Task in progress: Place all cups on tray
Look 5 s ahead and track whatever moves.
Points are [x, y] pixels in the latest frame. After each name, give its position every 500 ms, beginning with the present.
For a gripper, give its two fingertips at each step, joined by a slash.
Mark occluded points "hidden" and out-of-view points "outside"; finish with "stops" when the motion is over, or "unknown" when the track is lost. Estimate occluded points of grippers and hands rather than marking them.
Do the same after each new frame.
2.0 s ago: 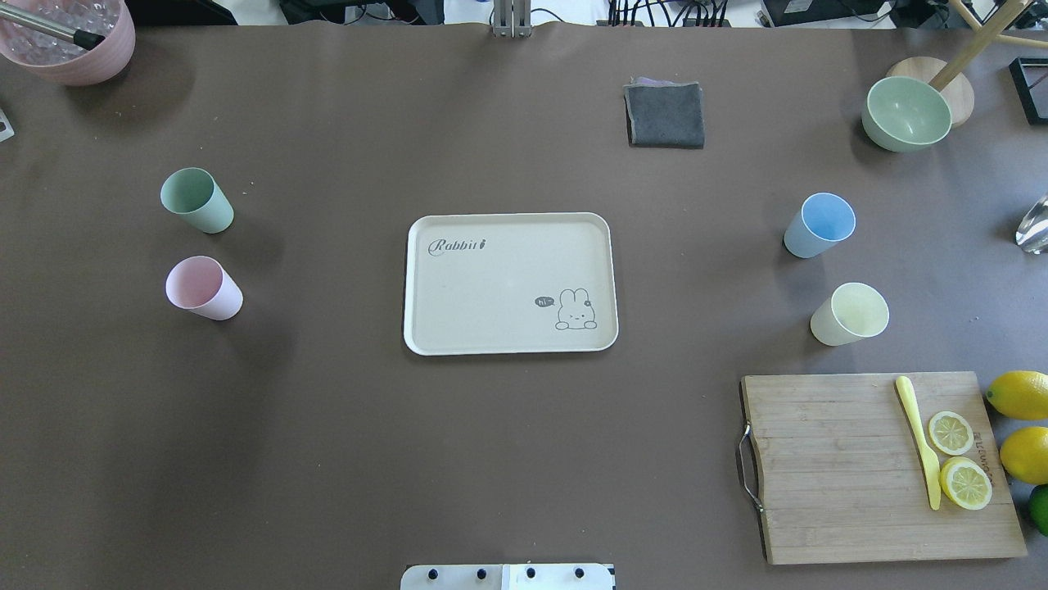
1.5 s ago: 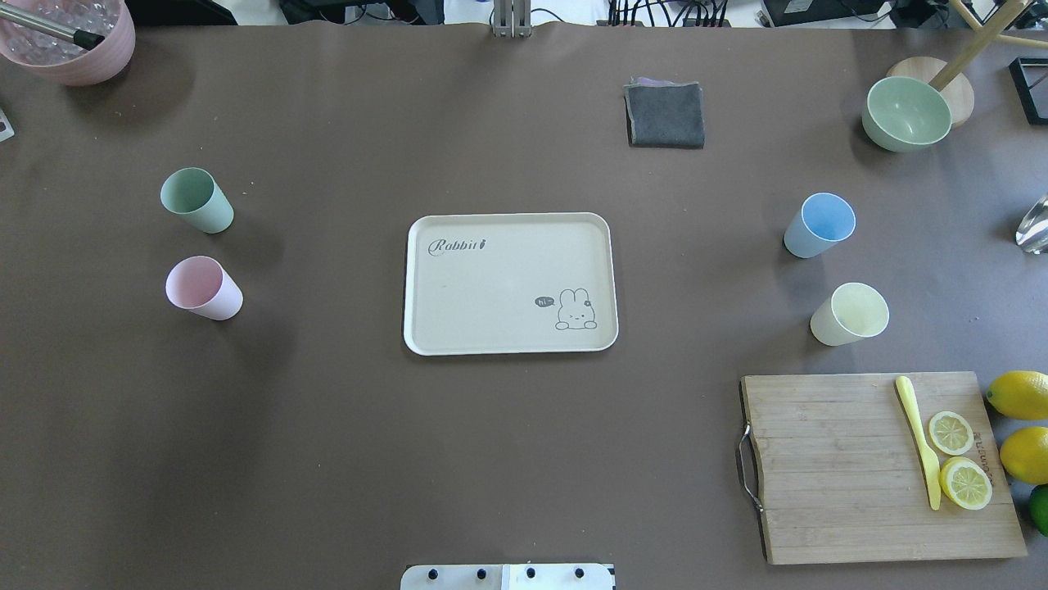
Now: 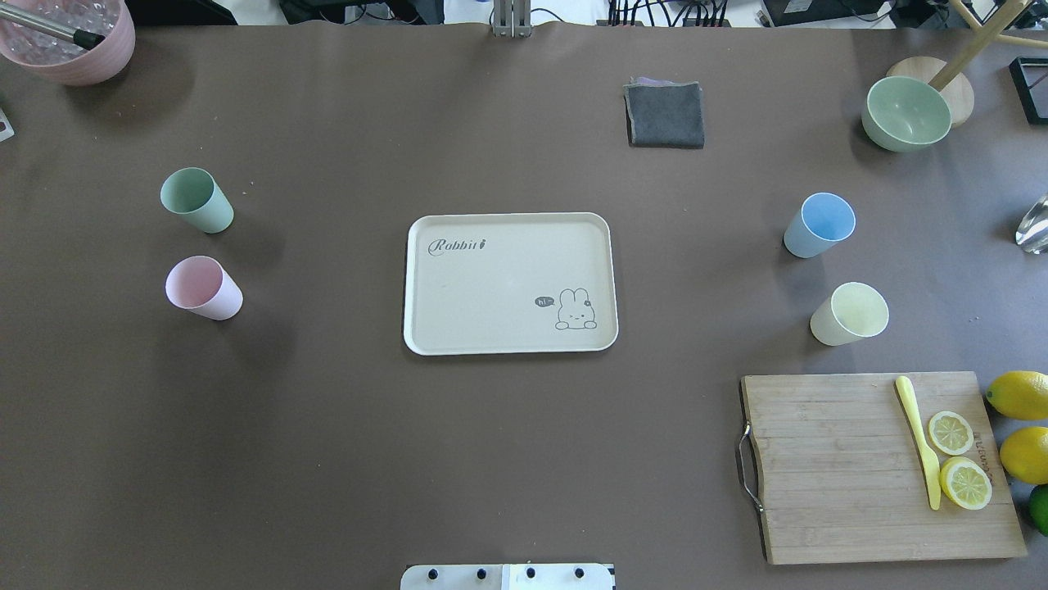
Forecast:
green cup: [196, 200] [196, 200] [196, 200] [196, 200] [201, 198] [248, 181] [337, 174] [408, 218] [428, 233] stops
robot's left gripper: outside outside/[1, 126] [65, 147]/[120, 158] [135, 175]/[182, 183] [171, 196]/[181, 198] [215, 167]/[217, 167] [314, 170]/[316, 170] [385, 219]/[387, 219] [403, 231]/[405, 231] [389, 208]/[410, 208] [333, 160]/[394, 162]
robot's right gripper: outside [950, 129]/[1015, 130] [875, 152]/[940, 152] [864, 161]/[929, 161] [865, 163]/[930, 163] [867, 168]/[933, 167] [868, 171]/[933, 171] [862, 181]/[927, 180] [854, 189]/[918, 187] [848, 198]/[911, 196] [844, 212]/[900, 210]

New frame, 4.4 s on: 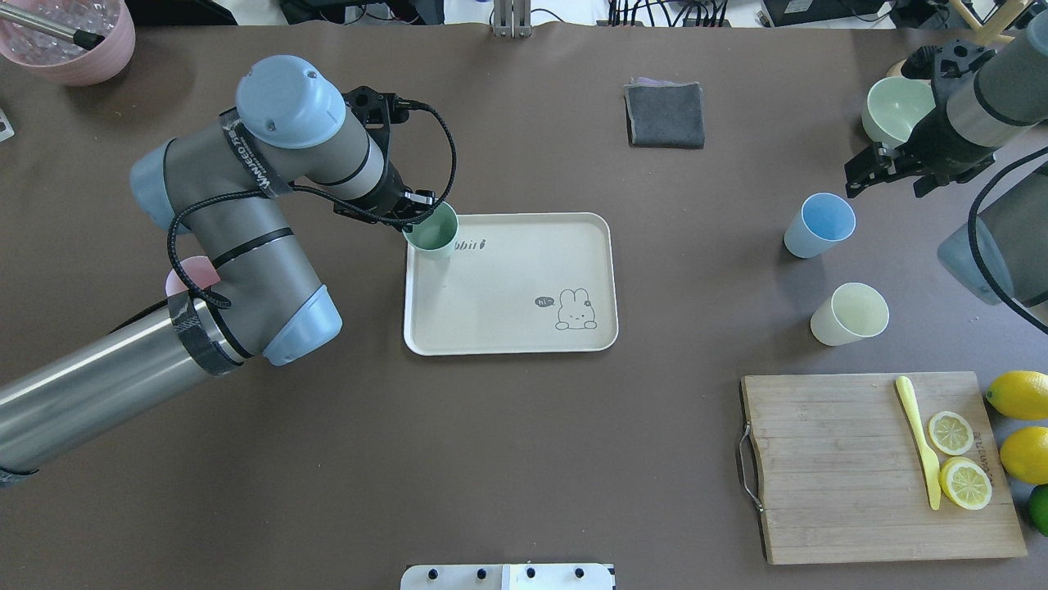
blue cup: [819, 225] [819, 225] [819, 225] [801, 217] [724, 195] [621, 217] [579, 239] [582, 233] [585, 227] stops
robot's left gripper: [401, 222]/[408, 222] [347, 166]/[400, 168] [315, 156]/[377, 161] [294, 149]/[356, 155] [210, 150]/[270, 161] [147, 186]/[205, 201] [132, 192]/[191, 206] [131, 191]/[190, 206] [125, 198]/[184, 212] [121, 223]/[180, 237] [149, 268]/[194, 280]
robot's right gripper: [850, 194]/[913, 193] [846, 208]/[905, 207] [830, 222]/[871, 223] [822, 216]/[826, 217] [750, 197]/[751, 198] [641, 227]/[643, 228] [598, 242]/[600, 243] [606, 233]/[608, 233] [589, 214]/[624, 226] [631, 175]/[697, 193] [711, 171]/[783, 182]

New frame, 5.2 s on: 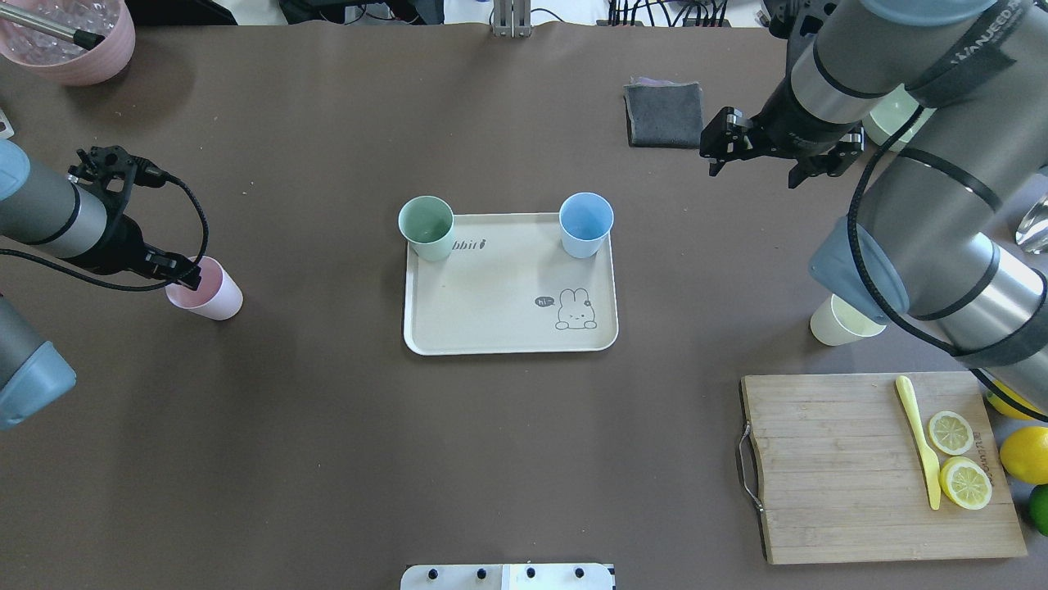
pink cup: [203, 288] [229, 287] [294, 268] [403, 293] [431, 296] stops
pale yellow cup: [850, 313] [850, 313] [850, 313] [850, 313] [850, 313] [850, 313] [850, 313] [846, 311] [826, 302] [727, 281] [659, 282]
robot's left gripper: [162, 280]/[200, 291] [206, 285]/[207, 286] [281, 263]/[283, 264] [376, 292]/[378, 292] [409, 292]/[413, 292] [371, 242]/[431, 246] [312, 193]/[382, 198] [302, 183]/[372, 189] [265, 160]/[334, 171] [159, 125]/[226, 144] [32, 108]/[95, 135]
robot's right gripper: [733, 174]/[806, 183] [801, 194]/[875, 195] [853, 233]/[925, 231] [878, 247]/[950, 245] [890, 259]/[963, 256] [880, 269]/[950, 268] [857, 304]/[920, 303] [862, 316]/[907, 316] [854, 307]/[857, 307] [753, 284]/[755, 284] [654, 295]/[656, 295]

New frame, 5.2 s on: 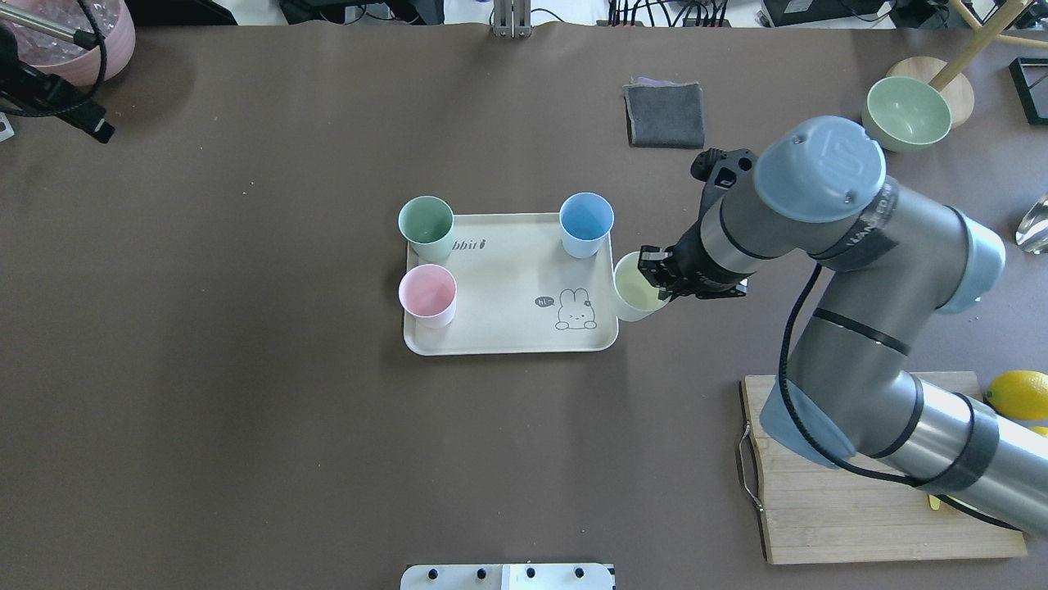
pale yellow cup: [640, 285] [600, 308] stops
robot's left gripper: [18, 110]/[81, 137] [11, 116]/[74, 142] [3, 115]/[66, 141] outside outside outside outside outside stops
robot's right gripper: [633, 299]/[635, 299] [619, 312]/[623, 313] [602, 278]/[662, 291] [697, 205]/[766, 217] [902, 151]/[974, 148] outside outside outside outside outside outside

